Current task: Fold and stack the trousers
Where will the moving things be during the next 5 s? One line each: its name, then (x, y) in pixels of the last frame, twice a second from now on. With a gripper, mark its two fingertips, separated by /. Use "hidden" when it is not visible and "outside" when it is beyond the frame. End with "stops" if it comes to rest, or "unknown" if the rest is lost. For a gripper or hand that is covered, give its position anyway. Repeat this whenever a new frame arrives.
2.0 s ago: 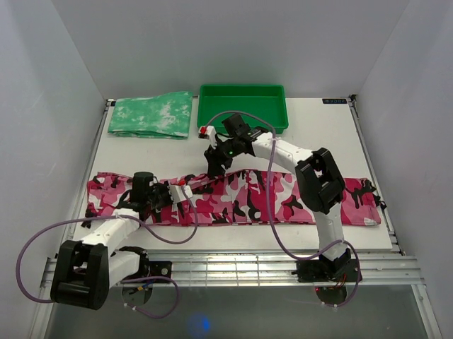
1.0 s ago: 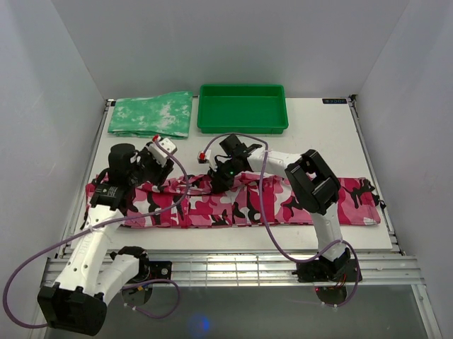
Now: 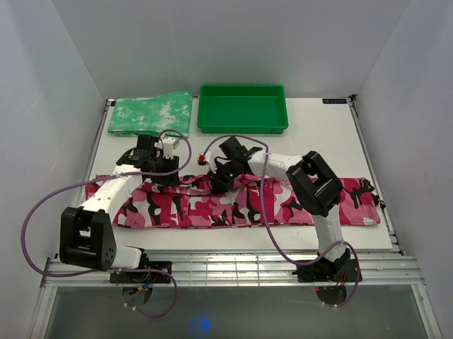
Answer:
pink camouflage trousers: (232, 202) (232, 202) (232, 201) (230, 199) (226, 196) (226, 196) (226, 196) (224, 185) (224, 181) stops
robot's left gripper: (171, 182)/(180, 183) (175, 182)/(179, 183) (176, 176)/(176, 176) (177, 162)/(177, 162) (171, 155)/(171, 155) (165, 148)/(177, 151) (163, 185)/(175, 189) (154, 181)/(165, 181) stops
robot's right gripper: (214, 194)/(214, 192) (213, 194)/(214, 192) (225, 194)/(228, 183) (249, 218)/(250, 213) (250, 218)/(250, 215) (257, 208)/(262, 194) (301, 203)/(310, 198) (307, 185)/(321, 181) (352, 186)/(371, 187) (350, 188)/(361, 189) (356, 183)/(357, 183)

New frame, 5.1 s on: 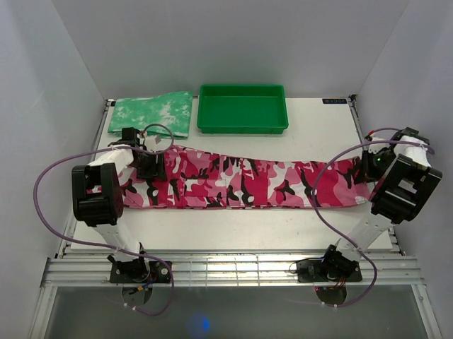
pink camouflage trousers: (224, 181) (220, 177) (210, 177) (203, 177) (201, 178) (199, 179) (199, 179) (195, 179) (190, 179) (191, 178) (195, 179)
robot's left gripper: (154, 180)/(167, 180) (151, 178)/(168, 179) (149, 183)/(168, 182) (148, 193)/(167, 191) (148, 196)/(167, 193) (148, 191)/(168, 188) (185, 167)/(196, 169) (196, 187)/(205, 185) (175, 167)/(190, 169) (139, 167)/(155, 163) (121, 169)/(138, 162)
robot's right gripper: (356, 183)/(357, 183) (329, 157)/(330, 157) (254, 155)/(254, 155) (221, 165)/(222, 165) (209, 170)/(210, 170) (200, 169)/(215, 169) (258, 172)/(264, 170) (270, 196)/(275, 197) (288, 183)/(300, 181) (276, 177)/(284, 179) (269, 179)/(270, 179)

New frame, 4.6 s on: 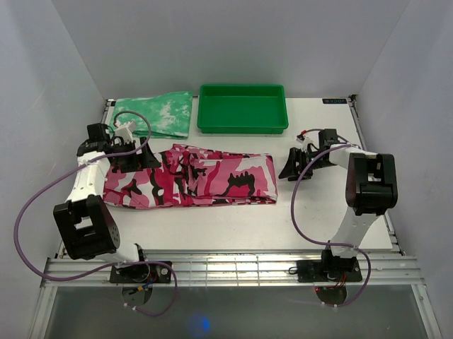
pink camouflage trousers: (191, 178) (196, 179) (205, 179) (228, 177) (237, 176) (229, 177) (221, 177) (215, 178) (211, 178) (208, 177) (206, 176)
robot's left gripper: (143, 168)/(160, 165) (121, 169)/(138, 162) (116, 175)/(134, 169) (128, 189)/(143, 182) (150, 187)/(159, 183) (164, 188)/(165, 188) (168, 191)/(169, 191) (170, 192)/(170, 192) (170, 192)/(170, 192) (170, 192)/(170, 192) (157, 192)/(165, 187)
robot's right gripper: (279, 177)/(287, 180) (268, 178)/(270, 179) (304, 172)/(304, 172) (321, 161)/(321, 162) (288, 149)/(288, 149) (241, 150)/(241, 150) (204, 158)/(205, 158) (183, 169)/(183, 169) (170, 168)/(170, 168) (165, 172)/(165, 173) (163, 175)/(165, 175)

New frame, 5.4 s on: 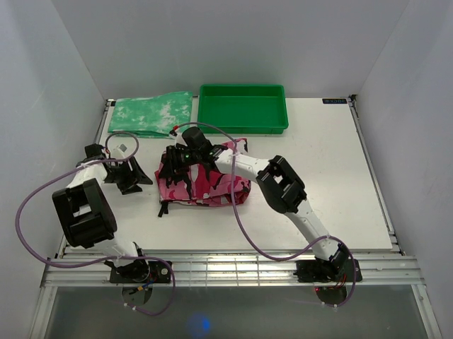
pink camouflage trousers: (205, 176) (205, 176) (205, 176) (205, 176) (205, 176) (206, 175) (202, 179) (196, 180) (194, 177) (189, 177) (197, 178)
robot's left gripper: (143, 189)/(153, 182) (150, 179)/(157, 174) (158, 171)/(164, 168) (165, 169)/(166, 169) (169, 172)/(169, 172) (168, 172)/(168, 172) (160, 187)/(160, 187) (155, 187)/(155, 187) (154, 178)/(154, 178) (146, 171)/(146, 171) (152, 177)/(152, 177)
robot's right gripper: (158, 177)/(162, 177) (162, 163)/(171, 162) (240, 148)/(253, 144) (257, 174)/(269, 166) (240, 204)/(255, 193) (248, 190)/(249, 190) (245, 191)/(247, 190) (248, 193)/(264, 179) (223, 168)/(230, 160) (217, 186)/(222, 175) (216, 181)/(223, 169)

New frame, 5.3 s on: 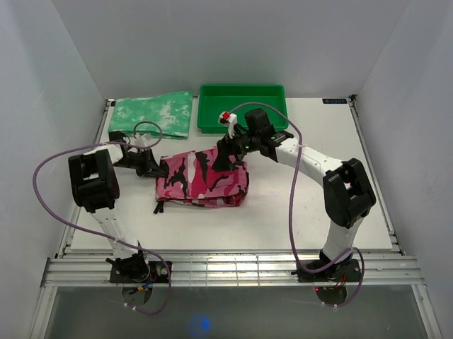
pink camouflage trousers: (202, 179) (222, 181) (222, 181) (222, 181) (221, 180) (219, 180) (217, 179) (217, 179) (218, 180) stops
robot's left gripper: (165, 176)/(165, 176) (163, 170)/(169, 166) (171, 191)/(174, 187) (176, 187)/(179, 184) (179, 186)/(179, 186) (179, 186)/(179, 186) (155, 181)/(158, 176) (175, 167)/(178, 166) (184, 196)/(185, 194) stops
robot's right gripper: (212, 167)/(221, 156) (199, 167)/(212, 161) (173, 187)/(187, 180) (180, 184)/(183, 182) (178, 184)/(178, 184) (172, 180)/(172, 180) (171, 183)/(175, 181) (204, 149)/(214, 141) (242, 217)/(251, 217) (241, 191)/(247, 191) (242, 187)/(246, 189)

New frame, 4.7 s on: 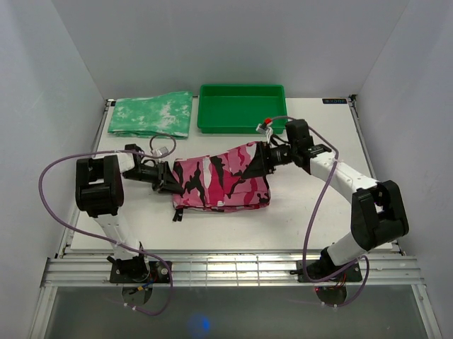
pink camouflage trousers: (222, 181) (222, 180) (222, 179) (221, 177) (219, 174) (217, 171) (217, 171) (217, 171) (218, 171) (217, 166) (212, 160)
robot's left gripper: (181, 191)/(183, 189) (185, 202)/(187, 200) (179, 183)/(182, 181) (184, 163)/(186, 160) (176, 146)/(184, 142) (154, 175)/(169, 167) (158, 190)/(173, 179) (168, 185)/(182, 176) (181, 177)/(181, 176) (177, 173)/(177, 173) (170, 166)/(170, 166)
robot's right gripper: (240, 177)/(245, 176) (243, 195)/(248, 198) (241, 190)/(246, 193) (240, 154)/(246, 157) (240, 147)/(250, 148) (262, 173)/(276, 179) (254, 189)/(270, 196) (249, 191)/(265, 199) (246, 190)/(256, 195) (246, 177)/(250, 178) (242, 169)/(245, 169)

